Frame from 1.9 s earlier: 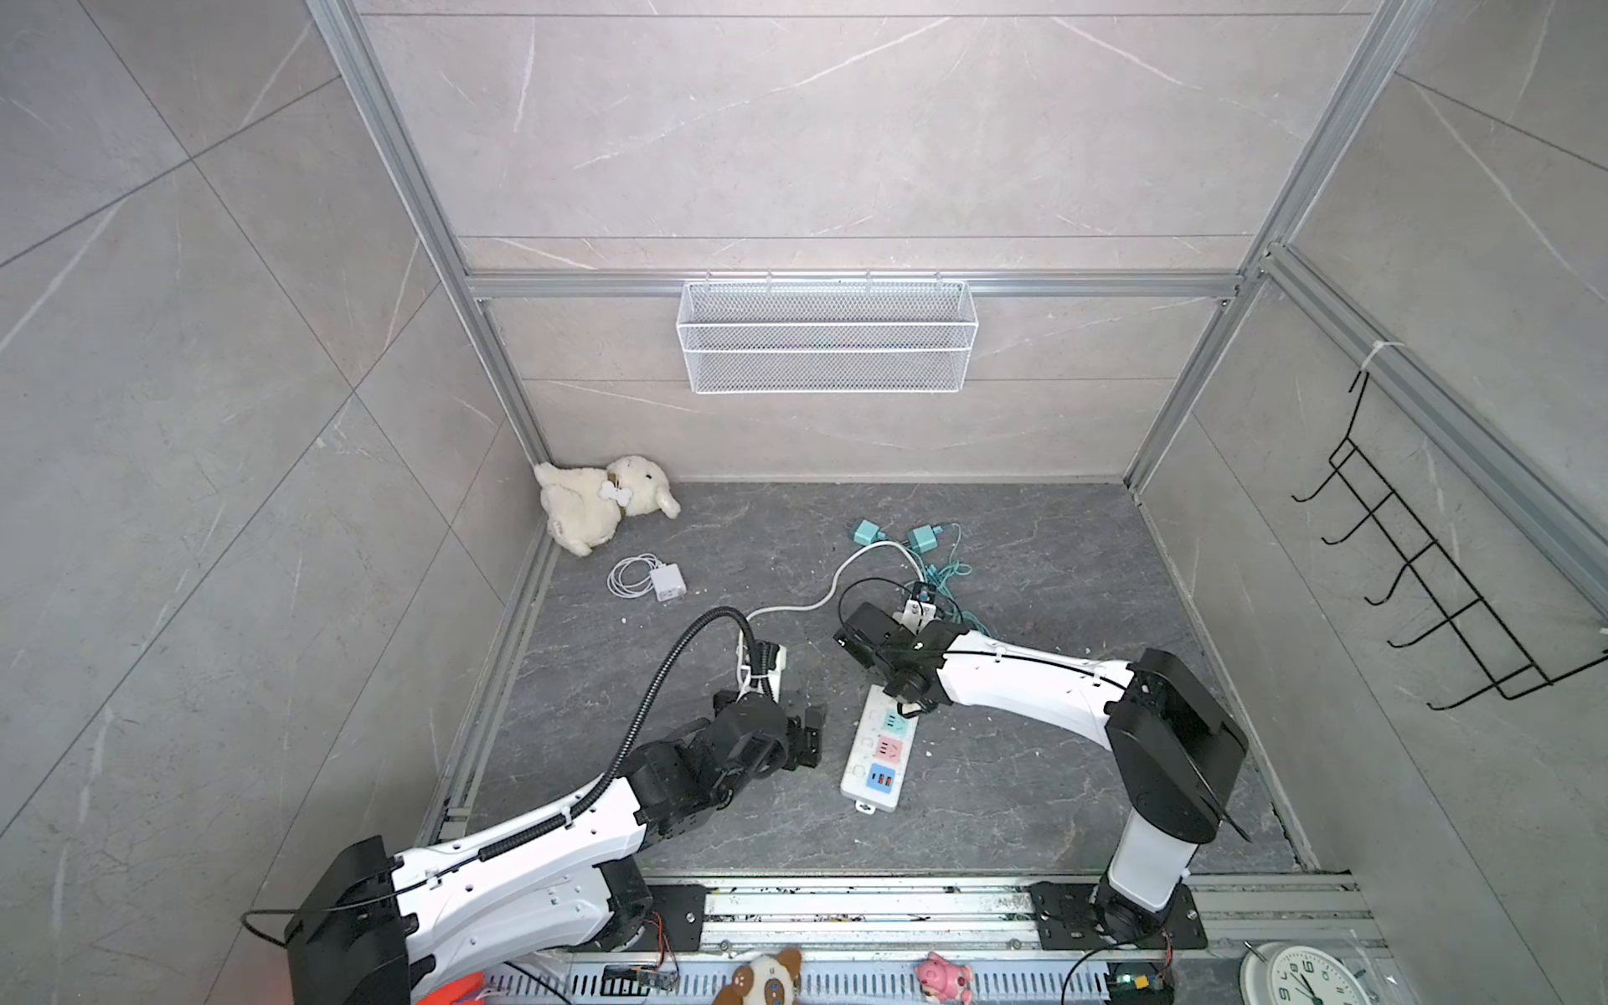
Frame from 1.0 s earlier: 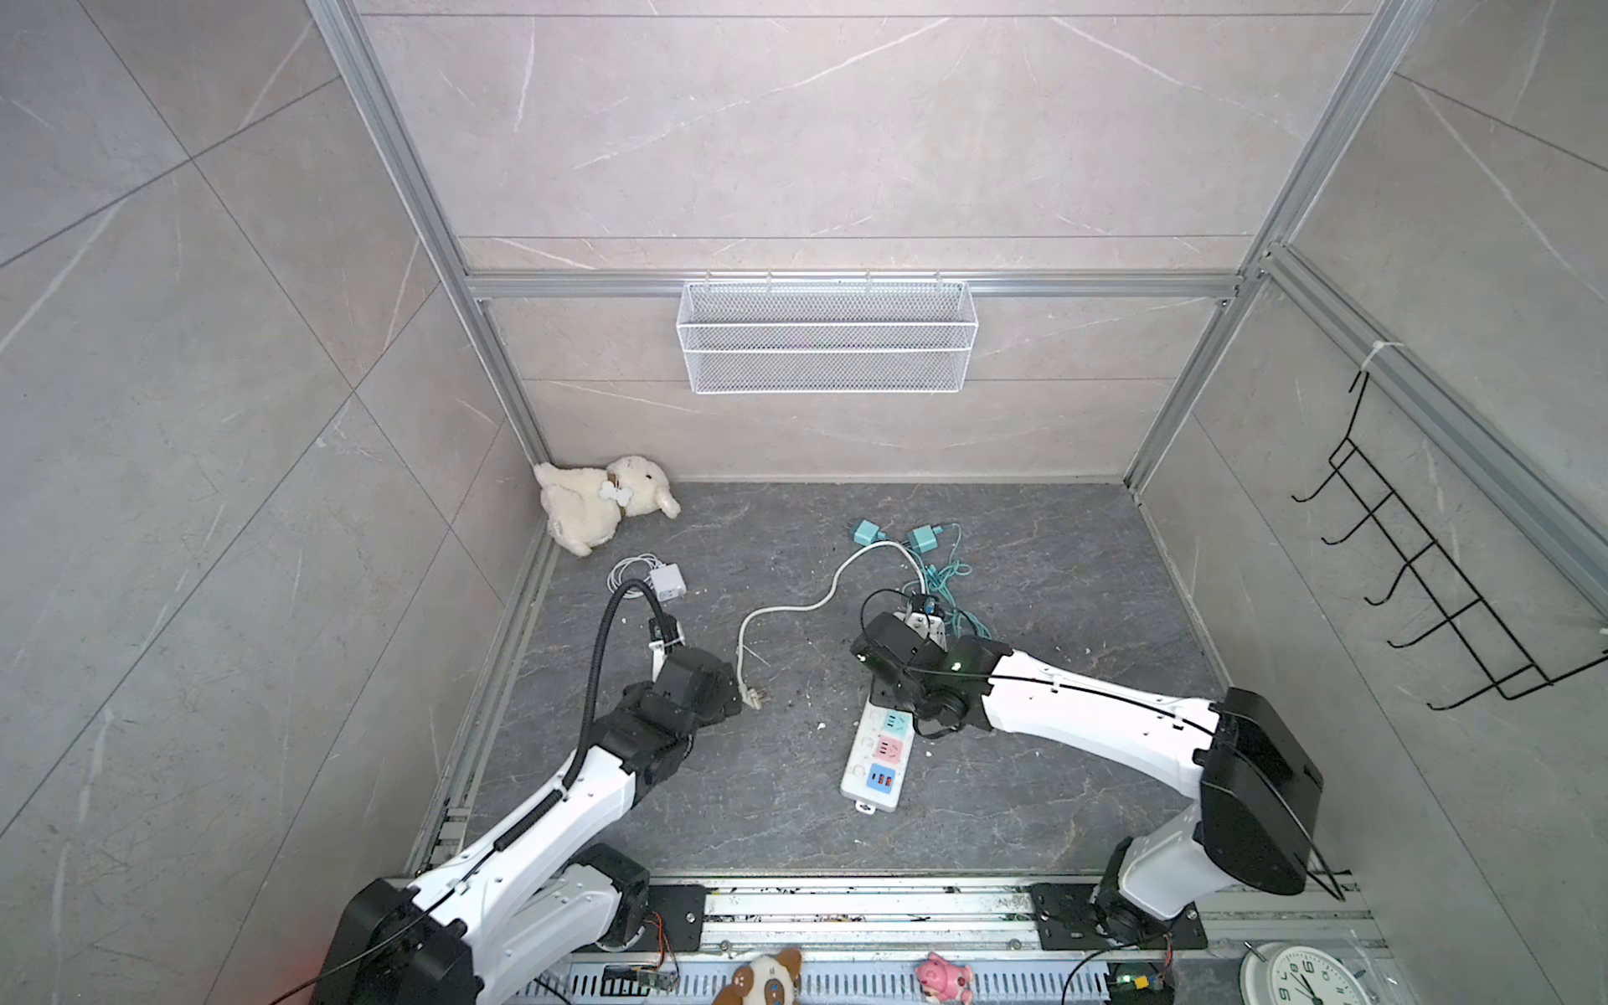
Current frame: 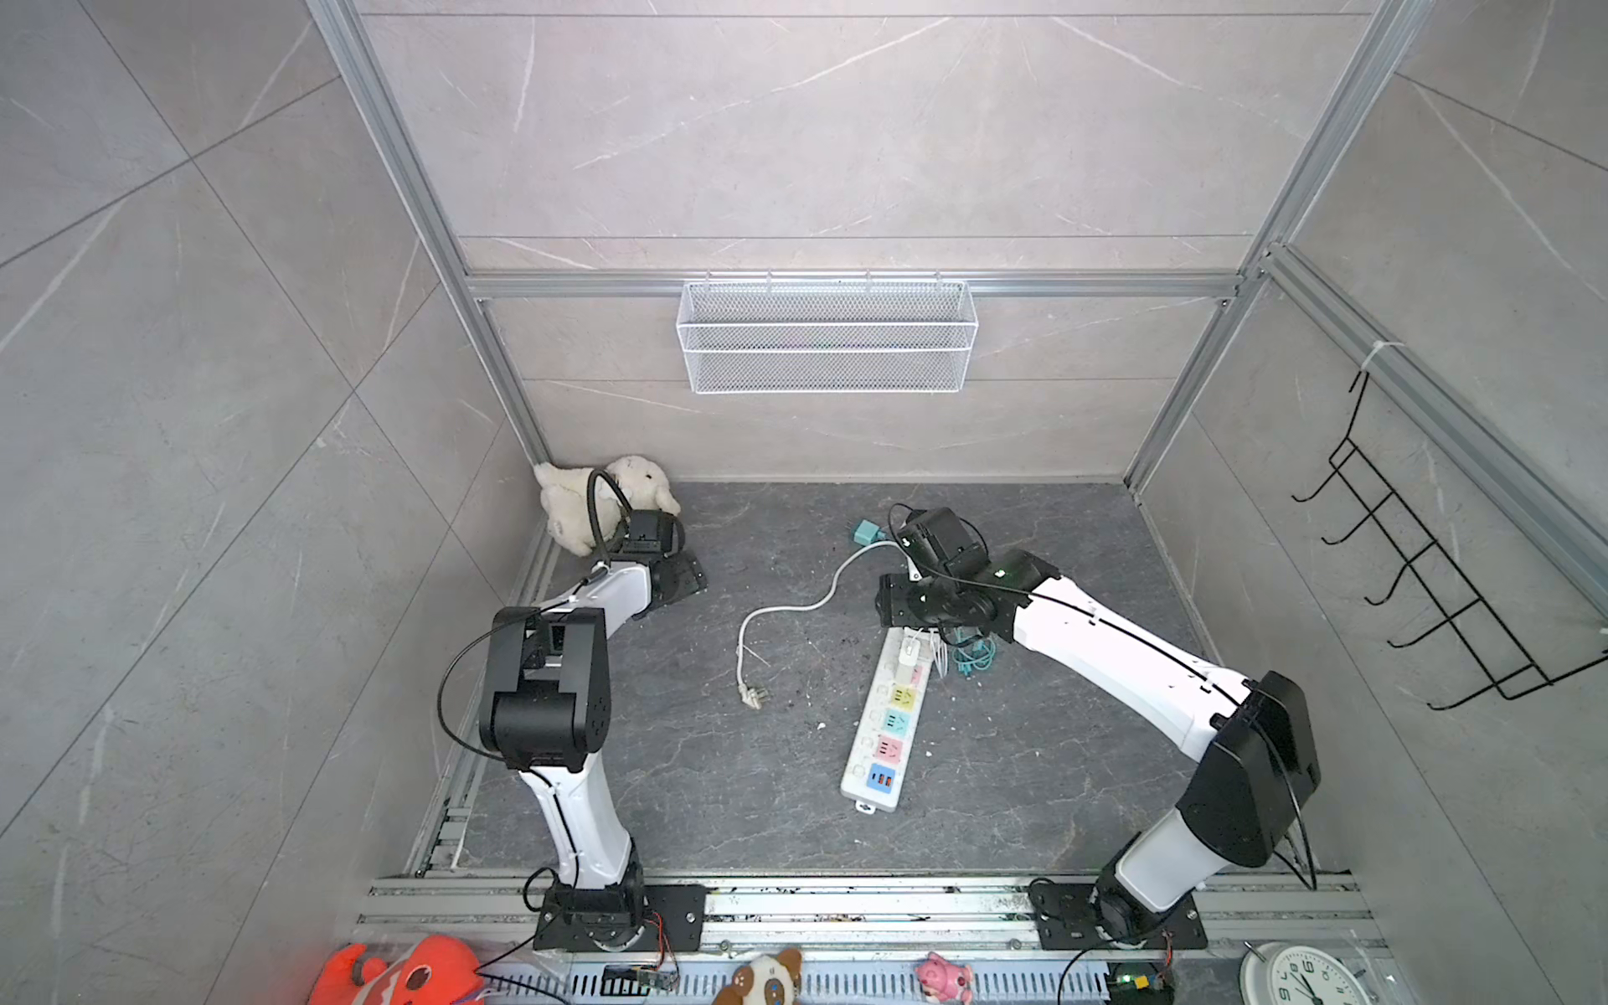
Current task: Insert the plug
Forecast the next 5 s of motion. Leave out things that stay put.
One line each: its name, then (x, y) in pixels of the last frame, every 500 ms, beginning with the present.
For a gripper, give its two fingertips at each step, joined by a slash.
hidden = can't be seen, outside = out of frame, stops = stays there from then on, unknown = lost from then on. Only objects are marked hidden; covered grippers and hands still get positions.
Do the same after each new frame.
white charger with cable: hidden hidden hidden hidden hidden hidden (819, 560) (842, 572) (848, 577) (853, 582) (857, 586)
left gripper: (678, 563)/(699, 585) (678, 568)/(696, 593) (678, 568)/(696, 590) (698, 563)/(712, 589) (718, 559)/(728, 587) (750, 546)/(758, 577) (813, 564)/(824, 584) (834, 576)/(847, 594) (841, 583)/(853, 600) (845, 588)/(858, 606) (848, 594)/(863, 614)
right gripper: (882, 588)/(887, 623) (872, 590)/(877, 626) (869, 593)/(874, 628) (878, 588)/(885, 623) (887, 582)/(896, 617) (900, 575)/(911, 612) (892, 563)/(907, 594) (871, 564)/(884, 592) (864, 568)/(876, 594) stops

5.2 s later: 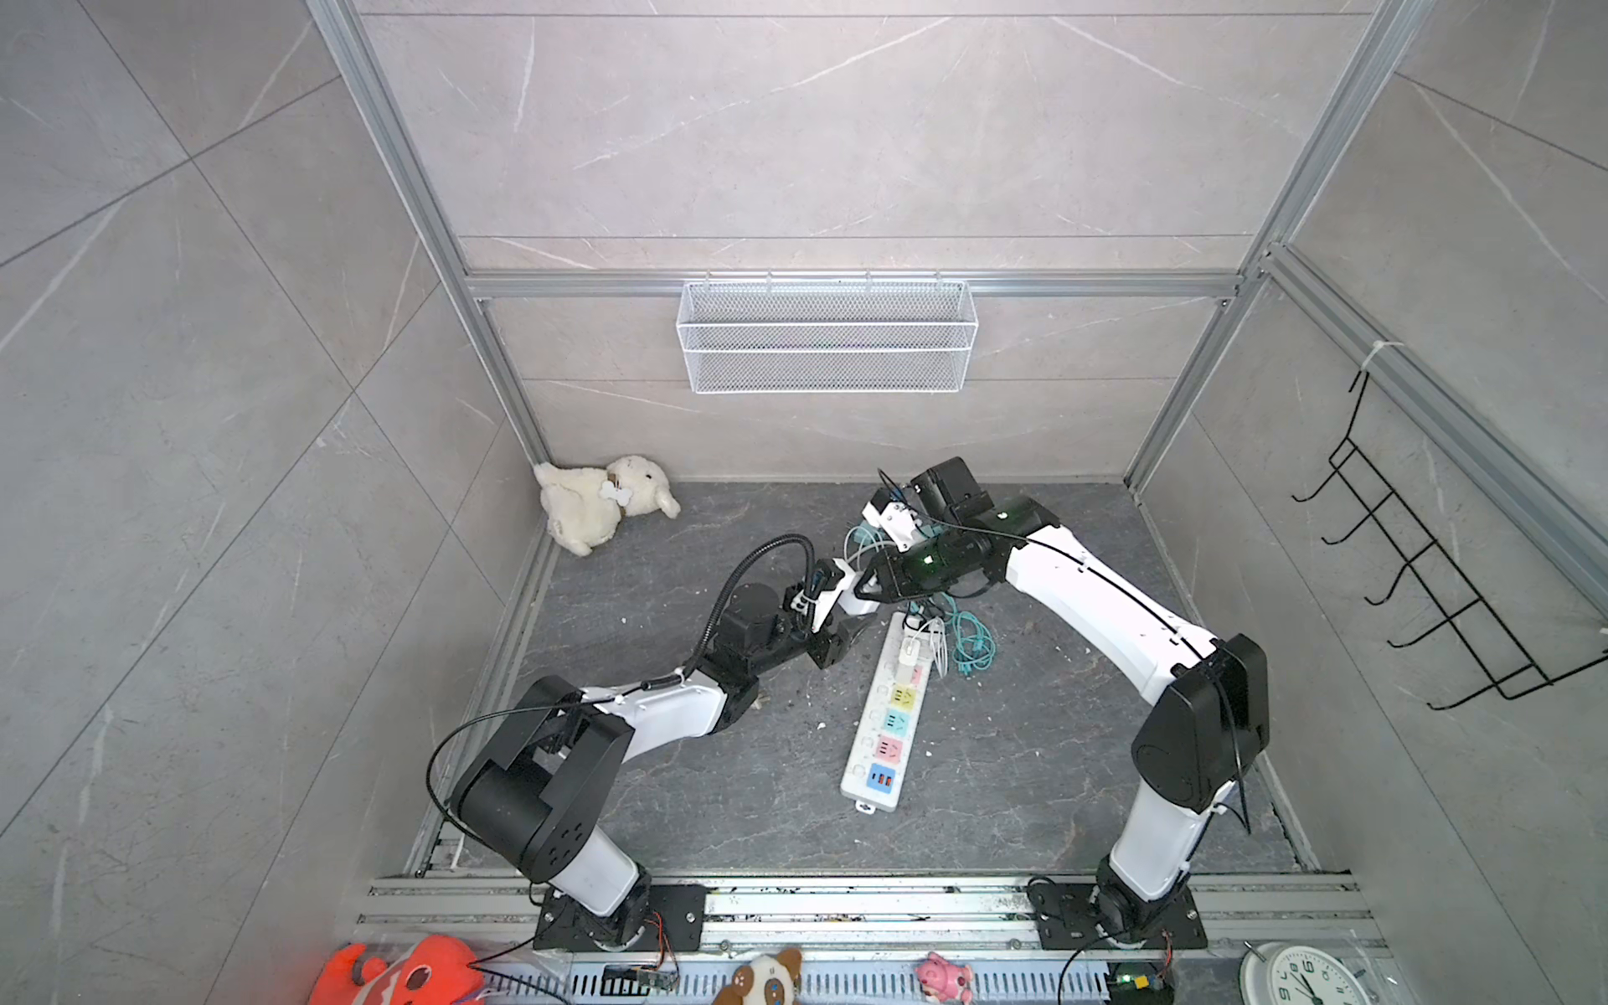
white charger with cable: (857, 588) (889, 563) (962, 558) (965, 624) (906, 648) (892, 641) (896, 633) (889, 635) (869, 653) hidden hidden
left gripper: (847, 595)/(864, 621) (824, 628)/(832, 658) (807, 666)/(807, 696) (807, 697)/(806, 728) (846, 761)/(838, 802) (884, 790)/(874, 839) (892, 782)/(892, 825) (834, 758)/(867, 784) (803, 736)/(836, 763) (798, 734)/(835, 762) (766, 729)/(833, 752)
right gripper: (857, 578)/(867, 598) (889, 550)/(900, 568) (962, 550)/(972, 568) (963, 616)/(971, 637) (908, 658)/(922, 682) (893, 654)/(908, 677) (896, 645)/(912, 667) (889, 646)/(905, 666) (869, 660)/(887, 680) stops

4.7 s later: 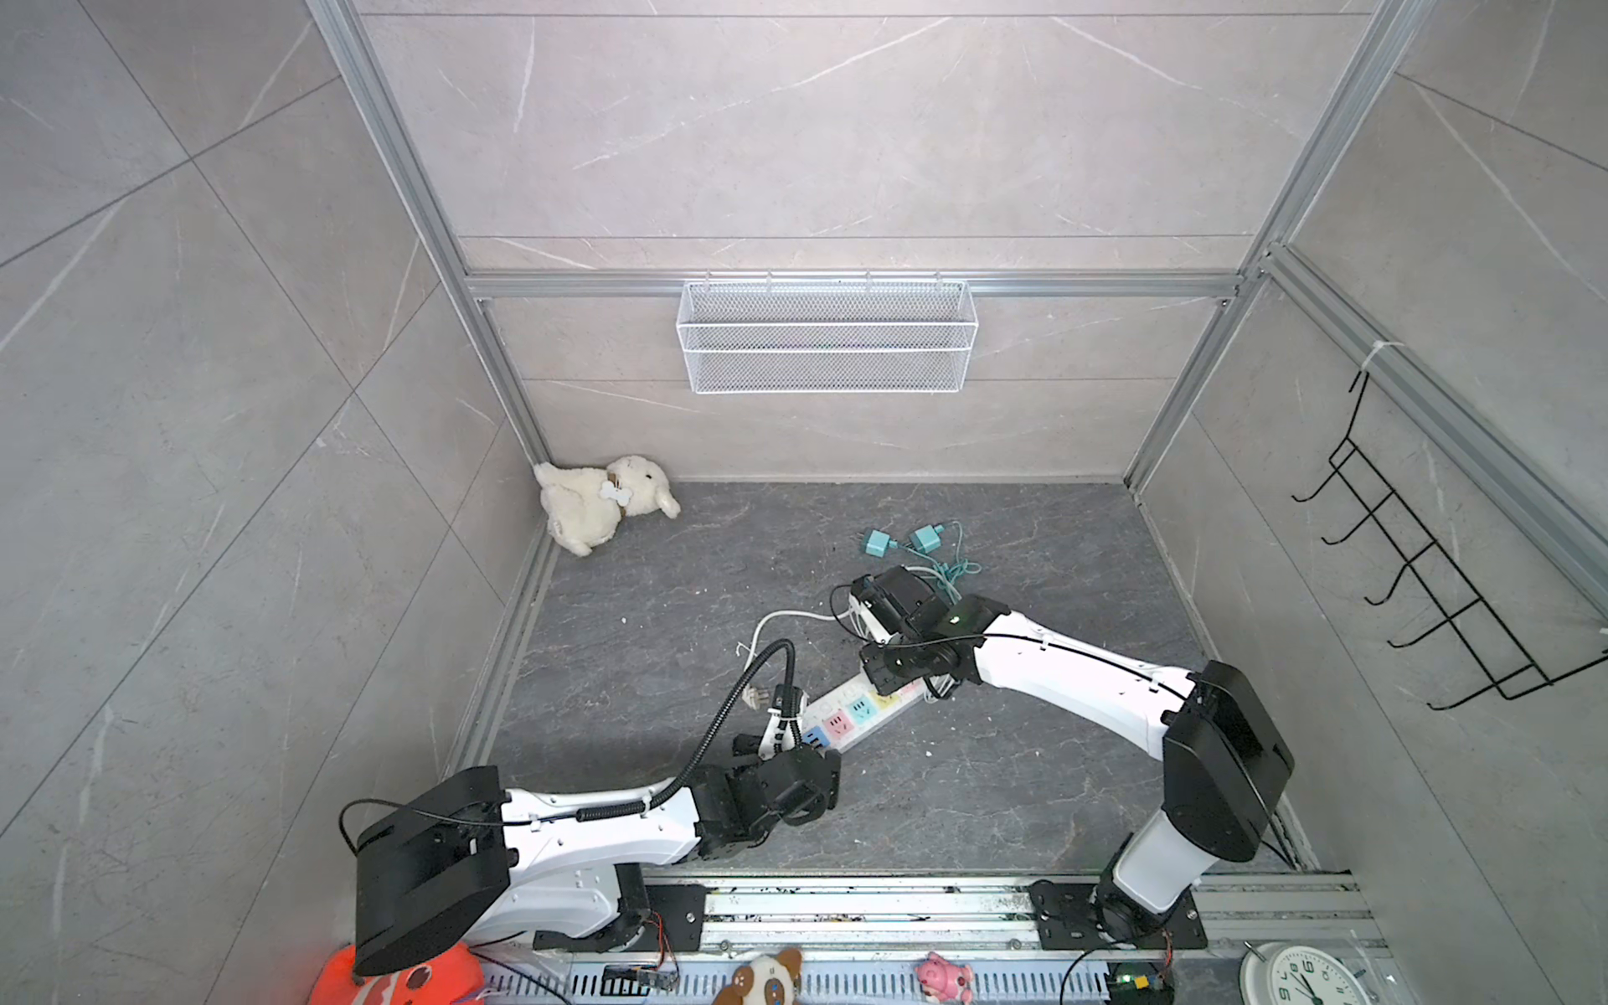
left gripper: (796, 734)/(834, 761) (746, 726)/(832, 746) (741, 721)/(827, 739) (732, 715)/(822, 730) (723, 709)/(817, 722) (713, 703)/(812, 714) stops

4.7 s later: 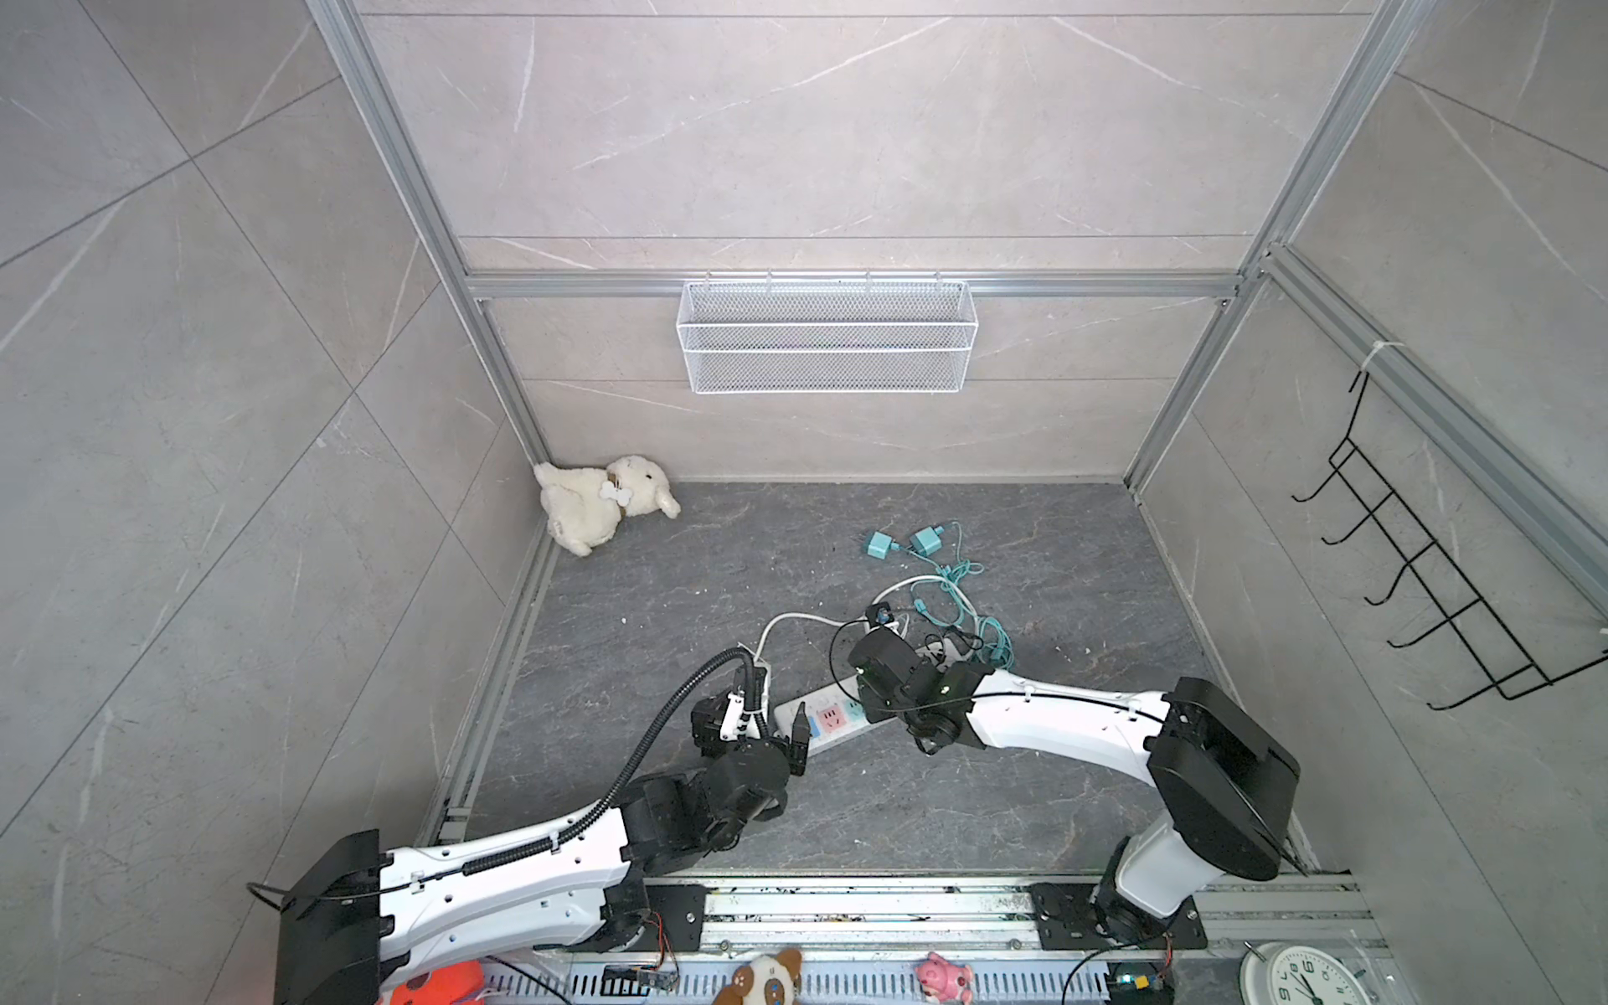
teal charger with cable: (879, 545) (880, 547) (881, 549) (882, 550) (882, 550) (882, 550) (885, 550) (893, 554) (901, 564) (907, 578) (907, 578)
left gripper: (703, 701)/(801, 711) (708, 695)/(804, 708) (712, 689)/(806, 704) (716, 683)/(809, 701) (819, 589)/(840, 617) (855, 518)/(855, 552) (871, 517)/(870, 552) (884, 529)/(883, 563) (897, 546)/(893, 575) (910, 575)/(897, 600) (914, 587)/(897, 612)
right gripper: (864, 693)/(884, 714) (870, 699)/(890, 724) (876, 705)/(896, 735) (882, 711)/(902, 746) (920, 608)/(948, 635) (933, 560)/(945, 587) (943, 571)/(949, 602) (952, 588)/(957, 622) (958, 593)/(963, 626) stops

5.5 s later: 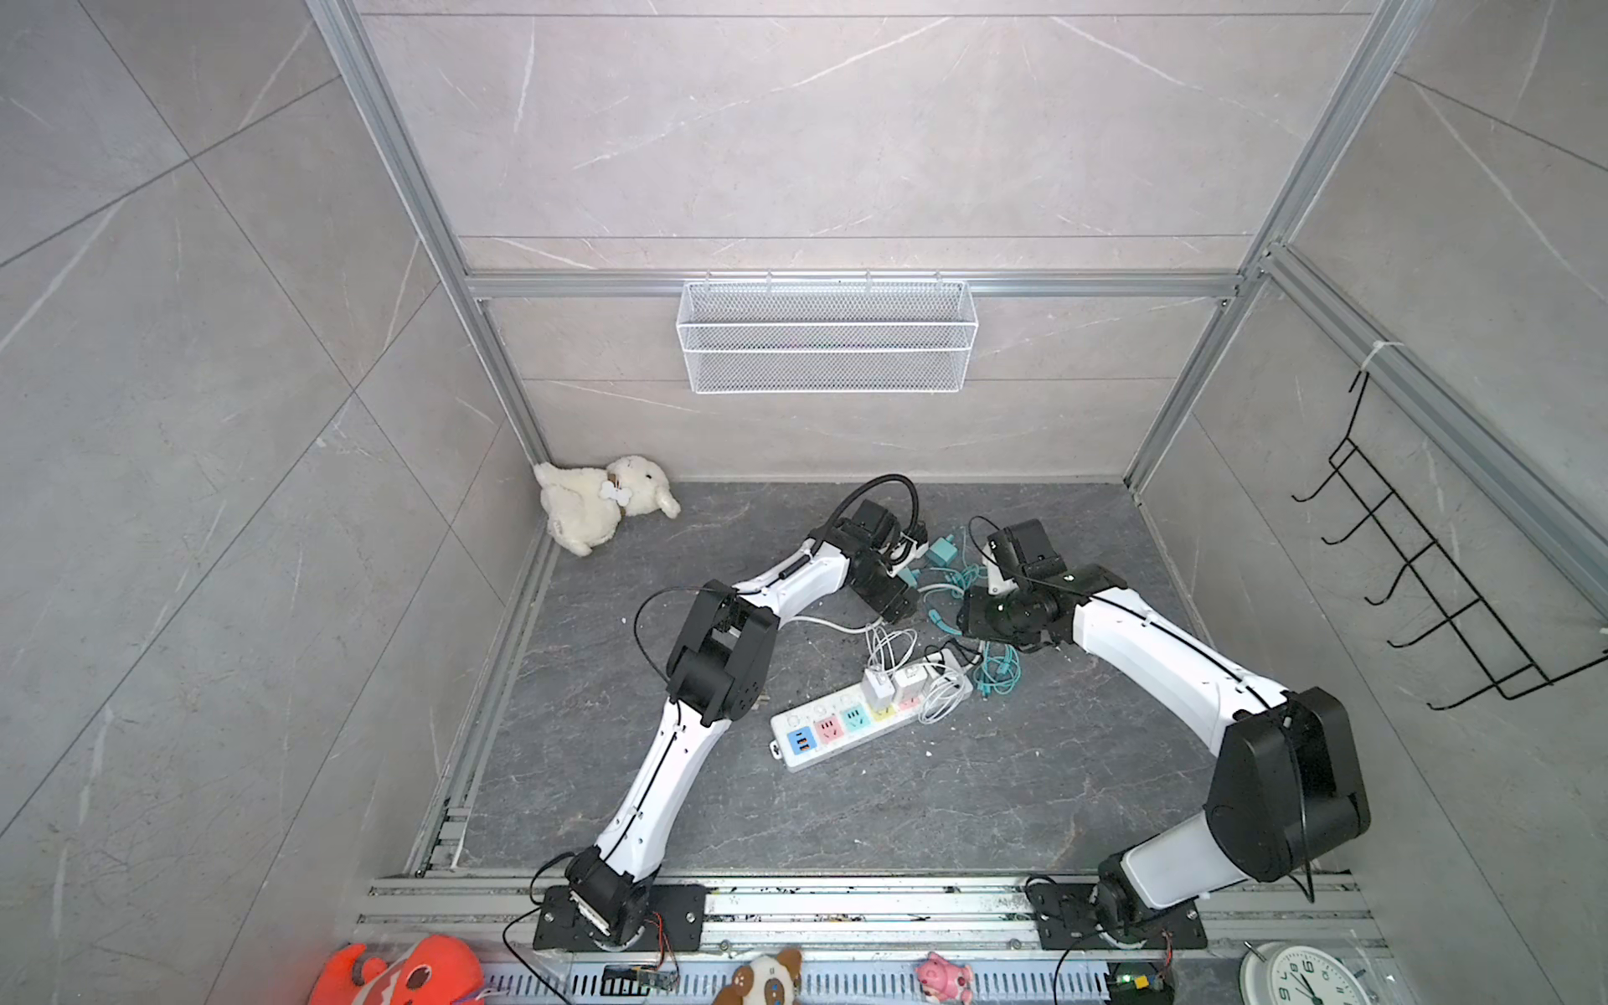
left gripper: (914, 598)/(895, 621) (904, 600)/(882, 621) (887, 580)/(867, 600) (895, 577)/(872, 597) (904, 575)/(881, 595) (909, 575)/(887, 595) (909, 574)/(889, 594) (909, 573)/(891, 593) (910, 575)/(893, 594) (911, 583)/(894, 601) (908, 591)/(890, 609)

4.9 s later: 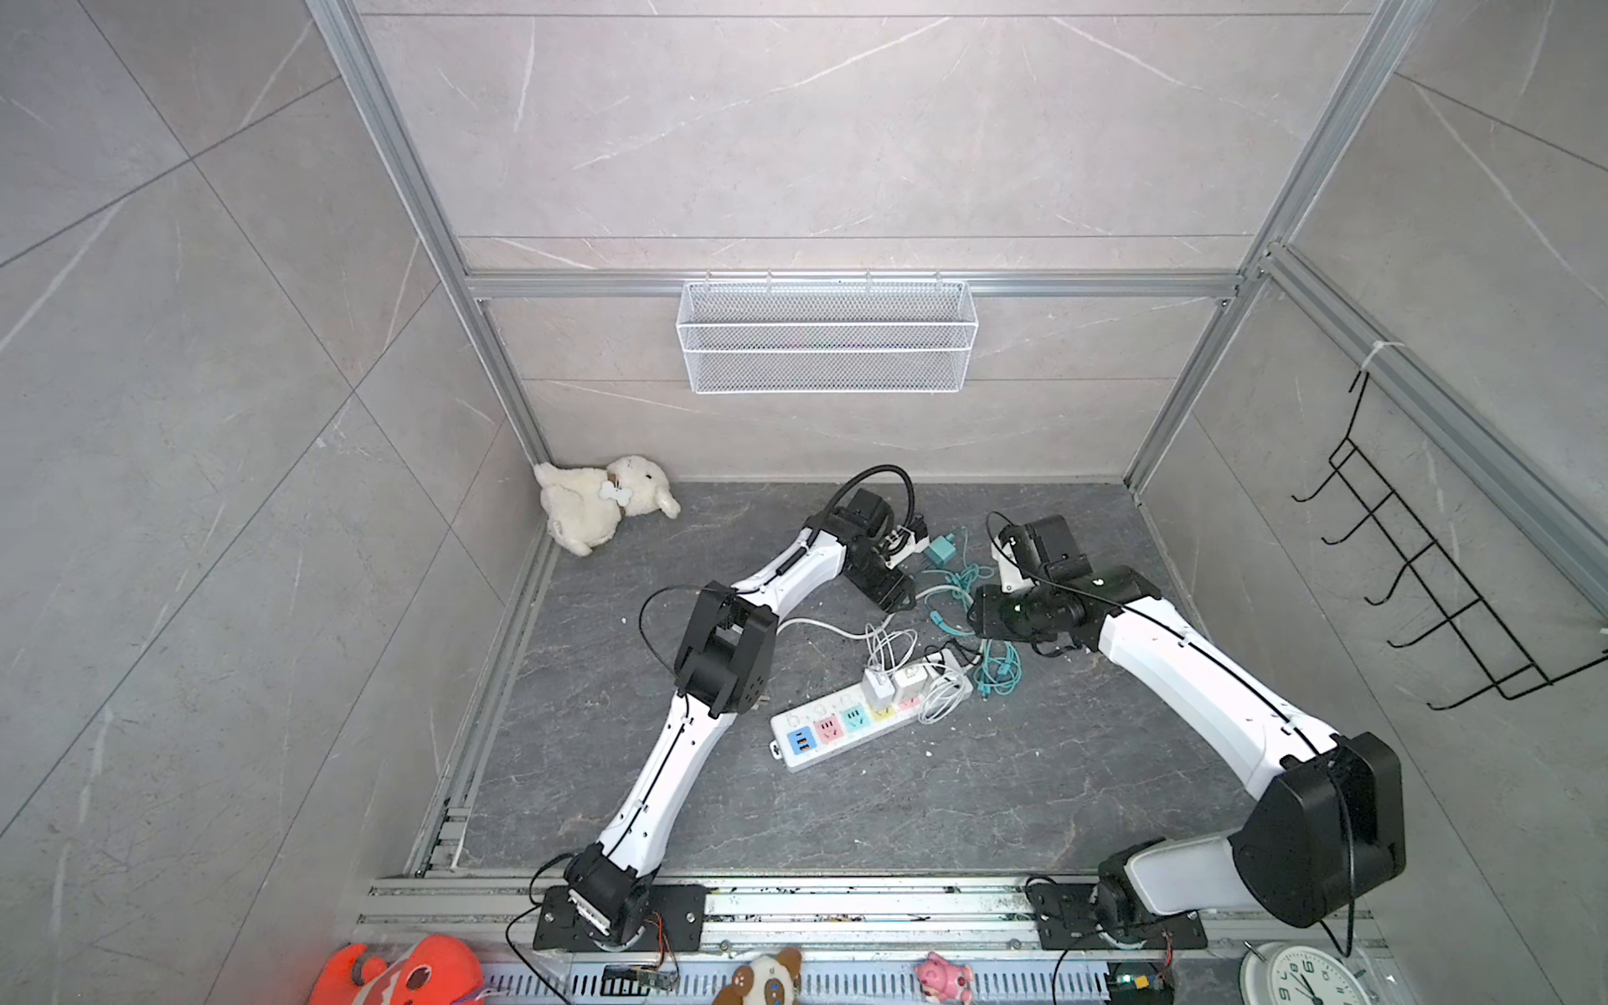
teal charger with cable: hidden hidden hidden (932, 530) (969, 574) (994, 557) (1026, 540) (1011, 580) (997, 574) stops
left gripper: (909, 590)/(892, 608) (906, 594)/(886, 612) (909, 578)/(891, 597) (927, 534)/(914, 558) (969, 567)/(956, 592) (994, 549)/(982, 576) (1022, 530)/(1007, 560) (1007, 570)/(994, 596) (994, 564)/(982, 591) stops
right gripper: (972, 600)/(977, 633) (972, 600)/(977, 633) (973, 598)/(979, 630) (974, 592)/(982, 623) (986, 609)/(997, 637) (1008, 612)/(1022, 643) (1039, 621)/(1054, 653) (1021, 607)/(1038, 640) (1001, 593)/(1019, 622) (996, 576)/(1007, 600) (991, 573)/(1001, 591)

